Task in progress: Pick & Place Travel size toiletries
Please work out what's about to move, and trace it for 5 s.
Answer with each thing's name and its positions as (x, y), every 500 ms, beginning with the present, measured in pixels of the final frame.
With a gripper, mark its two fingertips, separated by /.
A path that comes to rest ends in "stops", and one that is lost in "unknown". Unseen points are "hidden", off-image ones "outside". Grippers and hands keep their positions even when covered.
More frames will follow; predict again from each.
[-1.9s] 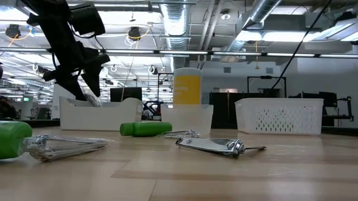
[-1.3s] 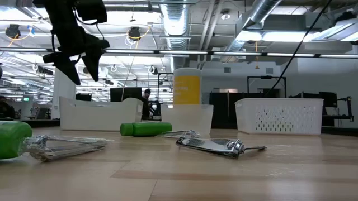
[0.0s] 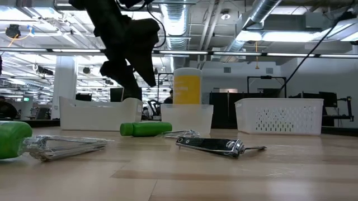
small green bottle: (146, 129) (146, 129) (146, 129) (146, 129) (146, 129) (146, 129) (146, 129) (149, 128) (159, 89) (170, 40) (177, 22)
robot's left gripper: (139, 95)/(153, 86) (134, 75)/(146, 64) (119, 74)/(128, 66) (126, 105)/(137, 101) (121, 121)/(131, 120) (121, 126)/(129, 125) (119, 137)/(126, 137) (122, 135)/(124, 135) (132, 107)/(136, 104) (155, 47)/(158, 41) (168, 30)/(171, 23)
robot's right gripper: outside outside/(314, 4) outside/(314, 5) outside/(313, 3) outside/(313, 3) outside/(313, 3) outside/(314, 2) outside/(314, 2) outside outside/(292, 2) outside/(232, 7)

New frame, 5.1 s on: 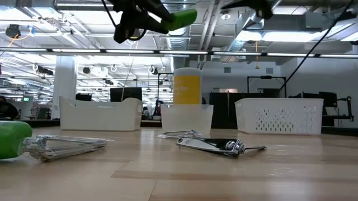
small green bottle: (178, 20) (182, 15) (183, 15) (182, 16) (193, 23) (244, 52) (284, 86) hidden hidden hidden hidden
robot's left gripper: (168, 30)/(171, 23) (168, 26)/(170, 18) (165, 32)/(167, 26) (165, 34)/(167, 27) (164, 36)/(168, 21) (158, 24)/(162, 6) (151, 7)/outside (150, 4)/outside outside (99, 5)/outside (26, 65)/outside
robot's right gripper: outside/(221, 9) outside/(196, 24) outside/(184, 25) (180, 12)/(182, 21) (183, 10)/(185, 19) (244, 53)/(248, 56) (287, 84)/(291, 84) (290, 92)/(295, 90) (278, 77)/(287, 76) (272, 51)/(283, 57) (272, 50)/(282, 56)

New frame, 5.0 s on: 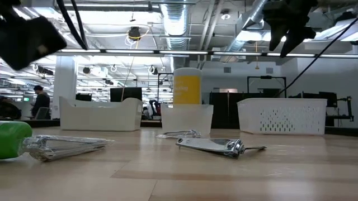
small green bottle: (8, 140) (8, 140) (8, 140) (4, 141) (10, 120) (22, 85) hidden hidden hidden hidden hidden
robot's left gripper: (26, 65)/outside (11, 109)/outside outside outside outside (8, 96)/outside outside outside outside outside outside
robot's right gripper: (272, 50)/(282, 56) (272, 50)/(282, 56) (272, 50)/(282, 56) (272, 50)/(282, 56) (272, 50)/(282, 56) (268, 45)/(276, 53) outside/(232, 14) outside outside outside outside

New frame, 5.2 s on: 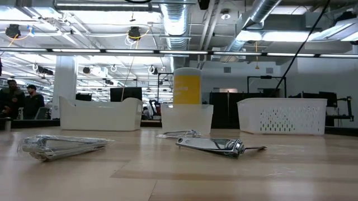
robot's left gripper: outside outside outside outside outside outside outside outside (100, 53)/(85, 13) (56, 52)/(36, 26) (73, 68)/(87, 49)
robot's right gripper: outside outside outside outside (241, 28)/(243, 31) (291, 90)/(294, 90) (295, 101)/(303, 98) (270, 32)/(279, 43) outside/(279, 12) outside/(281, 10) outside/(283, 11)

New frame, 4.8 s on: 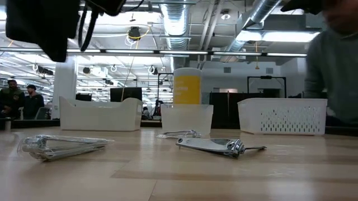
plastic-wrapped nail clipper: (63, 147) (63, 147) (63, 147) (62, 149) (60, 150) (104, 116) (180, 61) (179, 74) (179, 93) (179, 105) hidden
robot's left gripper: (63, 61)/(71, 41) (65, 84)/(88, 65) (73, 128)/(102, 113) (32, 164)/(63, 153) (36, 166)/(45, 164) (124, 104)/(132, 99) (179, 59)/(182, 55) (178, 69)/(181, 67) (178, 96)/(182, 95) (176, 103)/(184, 100) (191, 40)/(195, 26)

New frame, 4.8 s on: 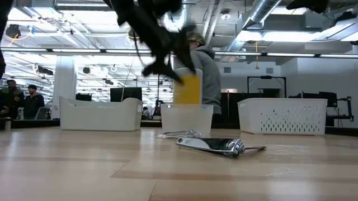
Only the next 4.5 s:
plastic-wrapped nail clipper: (180, 134) (180, 134) (180, 134) (180, 134) (175, 134) (175, 134) (194, 62) (182, 73) (183, 101) hidden
robot's left gripper: (183, 86)/(195, 77) (192, 17)/outside (202, 88)/(198, 83) (186, 124)/(180, 124) (173, 137)/(166, 139) (170, 138)/(168, 139) (191, 66)/(192, 65) (180, 73)/(182, 72) (180, 103)/(182, 102) (180, 110)/(183, 109)

